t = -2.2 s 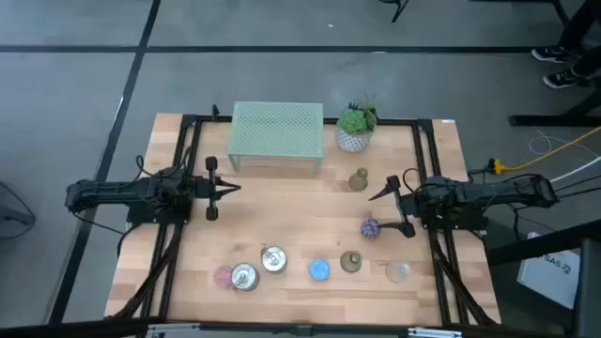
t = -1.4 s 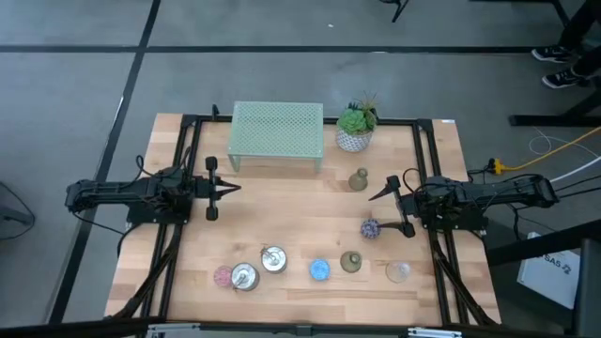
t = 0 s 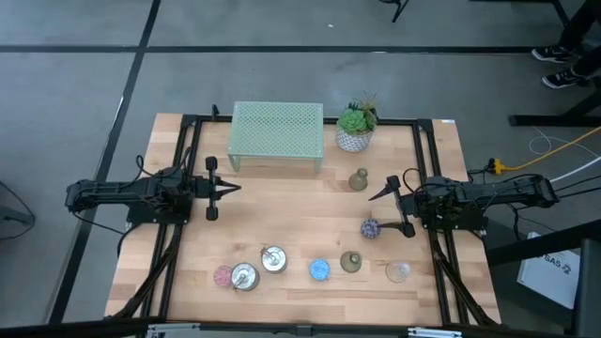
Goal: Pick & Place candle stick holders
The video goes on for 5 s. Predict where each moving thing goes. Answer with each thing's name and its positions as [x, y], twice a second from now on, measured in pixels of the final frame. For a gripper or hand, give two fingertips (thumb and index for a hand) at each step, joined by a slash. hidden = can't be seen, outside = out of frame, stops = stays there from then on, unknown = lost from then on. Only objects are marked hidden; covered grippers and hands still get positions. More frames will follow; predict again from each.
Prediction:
green glass candlestick holder: [359, 179] [359, 179] [359, 179] [359, 179] [359, 179] [359, 179] [358, 180] [357, 181] [357, 181] [352, 178] [334, 168]
robot's right gripper: [376, 226]/[368, 201] [376, 226]/[368, 201] [379, 229]/[369, 208] [377, 224]/[370, 200] [364, 202]/[364, 177] [358, 194]/[361, 170] [361, 190]/[362, 174] [358, 185]/[359, 175] [359, 180]/[359, 178] [355, 176]/[356, 174] [342, 162]/[342, 160]

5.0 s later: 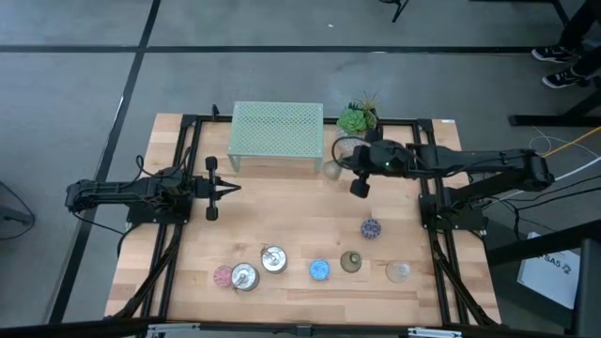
green glass candlestick holder: [334, 168] [315, 160] [304, 140] [306, 120] [311, 110] [314, 108] [311, 110] [310, 113] [311, 113] [314, 113] [316, 113]
human hand: outside outside outside outside [351, 335]/[356, 329] [353, 331]/[356, 322] stops
robot's right gripper: [342, 162]/[342, 160] [322, 155]/[323, 153] [308, 133]/[309, 132] [310, 116]/[310, 114] [317, 102]/[317, 100] [317, 104]/[318, 103] [315, 107]/[315, 105] [313, 109]/[314, 106] [314, 108]/[314, 106] stops

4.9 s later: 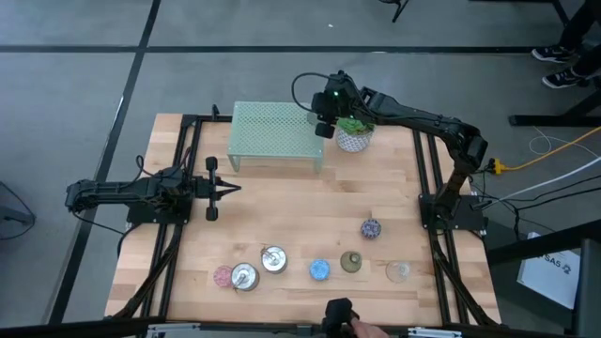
robot's right gripper: [314, 109]/[316, 102] [319, 109]/[321, 103] [317, 110]/[317, 108] [310, 113]/[311, 111] [309, 108]/[309, 106] [309, 107]/[309, 106] [310, 107]/[310, 105] [312, 105]/[313, 98] [326, 132]/[328, 125] [343, 194]/[342, 187] [358, 245]/[356, 238]

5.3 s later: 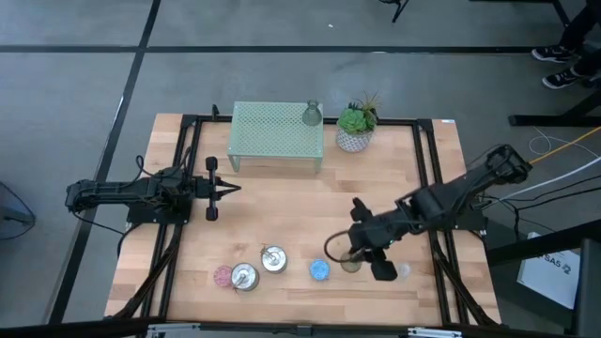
green glass candlestick holder: [351, 261] [351, 261] [350, 263] [349, 270] [348, 279] [347, 287] [347, 291] [347, 294] stops
robot's right gripper: [352, 262]/[350, 255] [358, 270]/[356, 263] [356, 269]/[355, 262] [355, 269]/[353, 263] [355, 268]/[354, 264] [356, 269]/[355, 266] [356, 263]/[356, 262] [353, 277]/[351, 273] [351, 287]/[348, 274] [344, 292]/[341, 281] [345, 294]/[342, 283]

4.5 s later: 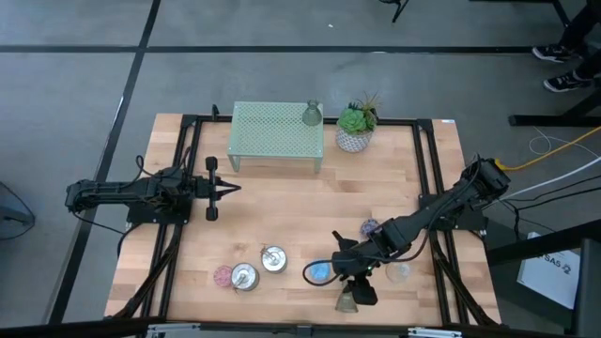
green glass candlestick holder: [347, 298] [347, 298] [347, 298] [347, 298] [347, 298] [347, 298] [347, 298] [348, 297] [354, 292] [358, 289] [378, 277]
robot's left gripper: [241, 188]/[241, 189] [241, 188]/[241, 189] [238, 194]/[238, 195] [237, 196]/[236, 196] [247, 198]/[245, 206] [261, 229]/[257, 237] [267, 244]/[263, 251] stops
robot's right gripper: [344, 292]/[341, 281] [345, 294]/[342, 283] [345, 294]/[343, 283] [349, 296]/[347, 286] [351, 306]/[350, 296] [351, 307]/[350, 296] [348, 311]/[346, 302] [347, 309]/[345, 297] [346, 302]/[345, 290] [365, 287]/[367, 278] [370, 275]/[378, 263]

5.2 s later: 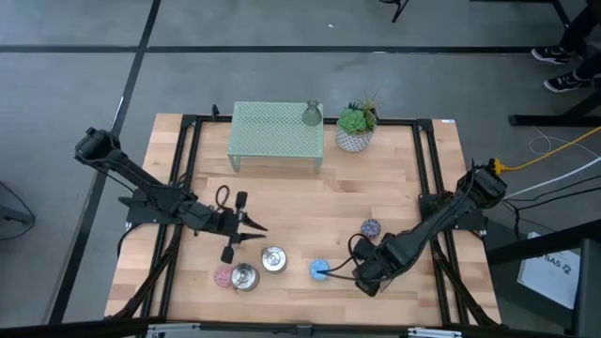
green glass candlestick holder: [378, 277] [378, 280] [378, 278] [373, 276] [363, 273] [360, 270] [355, 261] [348, 250] [336, 236] [310, 212] [296, 183]
robot's left gripper: [266, 231]/[265, 235] [246, 211]/[246, 213] stops
robot's right gripper: [370, 273]/[377, 262] [366, 274]/[373, 263] [367, 271]/[371, 264] [359, 273]/[363, 266] [349, 267]/[352, 260] [345, 265]/[348, 258] [340, 259]/[343, 251] [331, 249]/[333, 241] [323, 237]/[325, 229] [297, 212]/[300, 204] [286, 177]/[290, 168]

